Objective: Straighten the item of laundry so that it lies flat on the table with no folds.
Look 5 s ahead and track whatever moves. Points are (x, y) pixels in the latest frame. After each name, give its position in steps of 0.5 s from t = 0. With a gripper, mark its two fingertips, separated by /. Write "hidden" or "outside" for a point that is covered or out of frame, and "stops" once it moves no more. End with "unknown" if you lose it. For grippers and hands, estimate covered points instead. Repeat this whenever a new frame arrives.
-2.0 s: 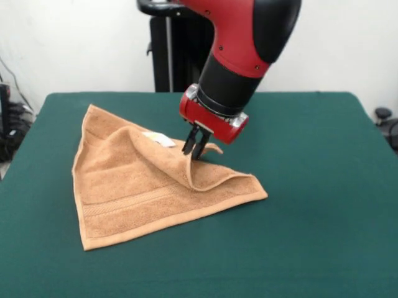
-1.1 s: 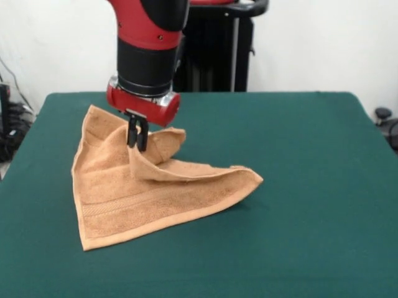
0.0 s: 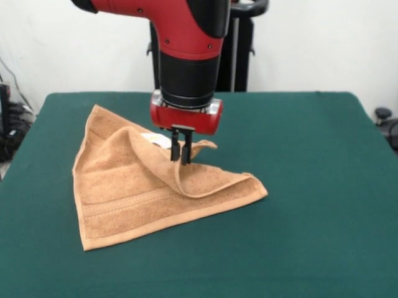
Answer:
orange towel: (152, 179) (154, 179) (154, 178) (155, 178) (155, 177) (157, 176) (161, 174) (162, 172) (161, 170) (161, 169) (163, 168)
gripper: (181, 162)/(181, 162) (197, 162)/(197, 162) (207, 158)/(207, 158) (207, 151)/(207, 151) (209, 145)/(209, 145) (222, 139)/(222, 139) (229, 128)/(229, 128) (223, 111)/(223, 111) (204, 96)/(204, 96) (206, 91)/(206, 91) (211, 93)/(211, 93)

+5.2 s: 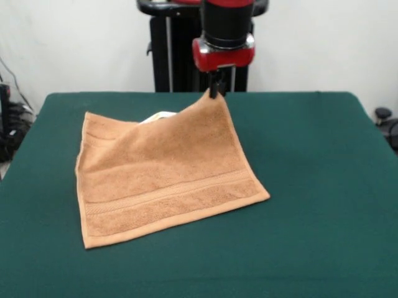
orange towel: (164, 168) (184, 165) (189, 163) (188, 165) stops
gripper: (219, 95)/(219, 95) (242, 95)/(242, 95) (250, 95)/(250, 95) (254, 98)/(240, 101) (247, 97)/(229, 101) (241, 92)/(220, 93) (202, 98)/(177, 95) (141, 99)/(113, 91) (109, 129)/(79, 120) (119, 168)/(92, 161) (128, 182)/(102, 175)

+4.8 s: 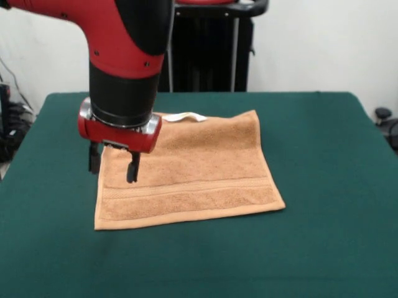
gripper: (128, 179)/(102, 172) (125, 188)/(99, 181) (119, 201)/(93, 194) (122, 212)/(97, 204) (136, 221)/(111, 214) (131, 230)/(106, 223) (126, 242)/(100, 234) (131, 246)/(105, 238) (143, 238)/(117, 231) (149, 233)/(124, 225) (150, 233)/(126, 226)

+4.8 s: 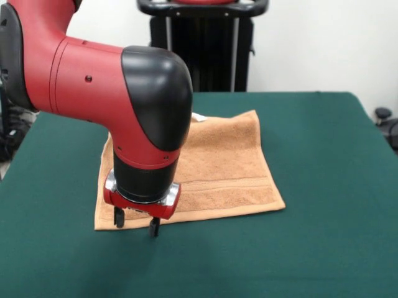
gripper: (150, 233)/(126, 226) (150, 233)/(126, 226) (151, 231)/(127, 224) (156, 221)/(132, 214) (158, 211)/(134, 205) (162, 206)/(139, 200) (169, 199)/(146, 193) (174, 191)/(152, 185) (181, 180)/(159, 175) (186, 181)/(164, 176) (193, 186)/(171, 181)

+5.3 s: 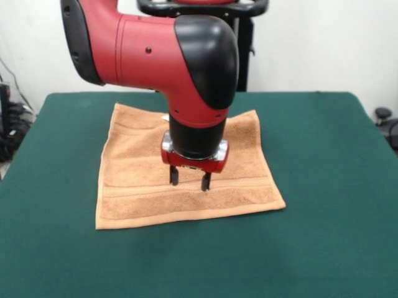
gripper: (200, 188)/(178, 183) (214, 188)/(191, 184) (221, 189)/(199, 185) (225, 189)/(203, 185) (233, 190)/(210, 187) (233, 191)/(211, 187) (234, 193)/(212, 190) (234, 195)/(212, 191) stops

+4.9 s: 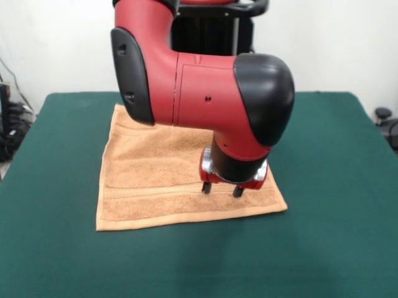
orange towel: (189, 168) (189, 168) (189, 168) (189, 168) (189, 168) (189, 168) (189, 168) (189, 169) (191, 173) (191, 177) (192, 178)
gripper: (234, 196)/(212, 192) (234, 197)/(212, 192) (234, 197)/(212, 192) (234, 197)/(212, 192) (234, 197)/(212, 192) (234, 196)/(212, 192) (234, 197)/(212, 192) (234, 197)/(212, 192) (236, 203)/(213, 198) (239, 212)/(215, 207) (239, 212)/(215, 207)

